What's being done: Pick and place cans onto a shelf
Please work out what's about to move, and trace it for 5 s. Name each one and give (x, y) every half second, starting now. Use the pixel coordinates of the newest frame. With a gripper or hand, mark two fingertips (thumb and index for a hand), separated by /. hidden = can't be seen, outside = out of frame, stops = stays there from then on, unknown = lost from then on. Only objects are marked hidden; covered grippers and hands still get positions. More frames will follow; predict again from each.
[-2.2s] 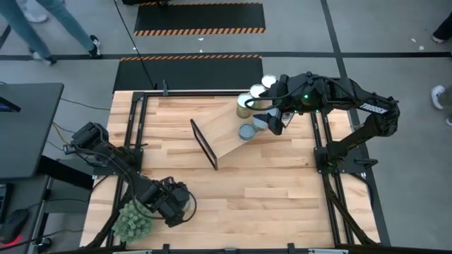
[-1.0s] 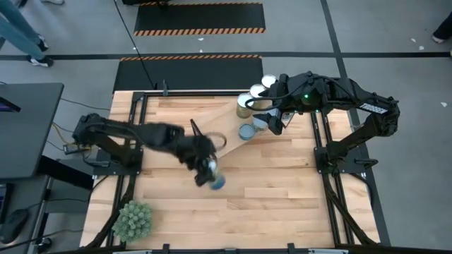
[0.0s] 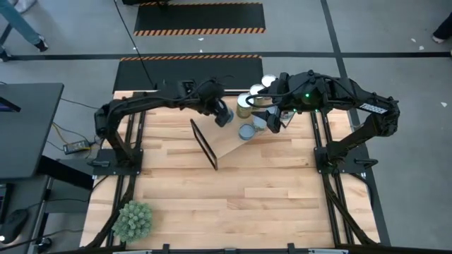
robot's left gripper: (217, 107)/(227, 115) (221, 110)/(230, 121) (227, 109)/(235, 122) (229, 107)/(237, 120) (233, 97)/(242, 111) (231, 89)/(239, 104) (229, 105)/(233, 117) (233, 115)/(234, 123) (224, 129)/(226, 136) (205, 126)/(208, 131) (185, 123)/(187, 127)
robot's right gripper: (251, 113)/(258, 94) (251, 113)/(258, 93) (251, 111)/(258, 92) (252, 112)/(258, 92) (252, 112)/(259, 92) (259, 117)/(265, 98) (272, 124)/(277, 107) (278, 129)/(282, 114) (282, 132)/(284, 121) (288, 132)/(288, 123) (290, 131)/(289, 124)

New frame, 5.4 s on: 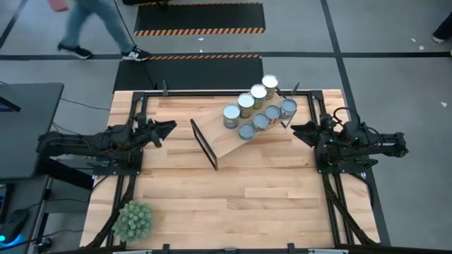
human hand: outside outside outside outside outside outside outside (1, 223)/(15, 205) (0, 226)/(13, 210) (0, 228)/(13, 214) (0, 229)/(13, 217)
robot's left gripper: (175, 121)/(177, 124) (169, 121)/(170, 122) (169, 123)/(169, 124) (171, 126)/(171, 126) (177, 136)/(178, 137) stops
robot's right gripper: (293, 132)/(291, 126) (287, 137)/(286, 131) (284, 138)/(281, 134) (281, 137)/(281, 131) (278, 138)/(283, 125) stops

